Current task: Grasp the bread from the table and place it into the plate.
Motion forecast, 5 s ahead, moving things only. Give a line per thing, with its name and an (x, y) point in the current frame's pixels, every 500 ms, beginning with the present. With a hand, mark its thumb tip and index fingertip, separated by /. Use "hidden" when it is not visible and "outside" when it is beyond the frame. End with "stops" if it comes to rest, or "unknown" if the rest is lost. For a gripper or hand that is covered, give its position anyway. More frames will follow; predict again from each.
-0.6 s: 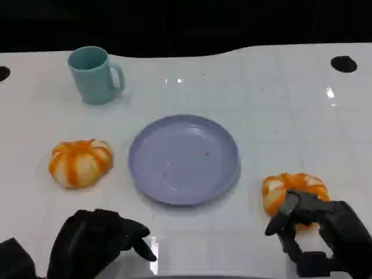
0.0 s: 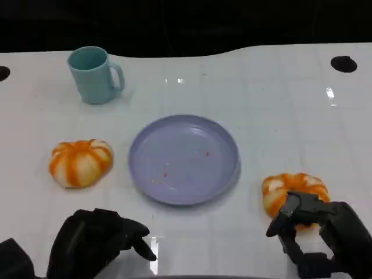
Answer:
orange-striped bread bun: (295, 201) (295, 201) (295, 201) (295, 201) (295, 201) (293, 200) (291, 199) (287, 196) (282, 189) (279, 179) (272, 157)
left robot hand: (156, 260)/(149, 232) (156, 260)/(149, 232) (156, 259)/(149, 232) (157, 259)/(150, 232) (160, 260)/(153, 232) (161, 260)/(155, 232) (163, 260)/(156, 232) (164, 261)/(158, 233) (165, 262)/(159, 234) stops
right robot hand: (279, 231)/(267, 235) (277, 230)/(263, 214) (274, 230)/(258, 192) (290, 239)/(270, 175) (295, 245)/(273, 183) (294, 240)/(272, 181) (293, 235)/(271, 180) (289, 224)/(269, 177) (282, 210)/(264, 172) (278, 199)/(263, 165) (270, 180)/(259, 146)

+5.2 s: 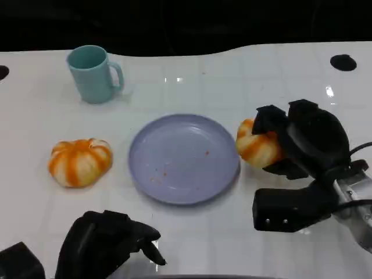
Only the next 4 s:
orange-striped bread bun: (265, 144) (227, 144) (205, 141) (185, 144) (172, 168) stops
right robot hand: (263, 169)/(253, 133) (229, 170)/(214, 134) (210, 165)/(192, 126) (195, 161)/(174, 117) (193, 163)/(173, 111) (203, 176)/(183, 130) (227, 201)/(210, 182) (253, 217)/(237, 208) (278, 234)/(265, 234)

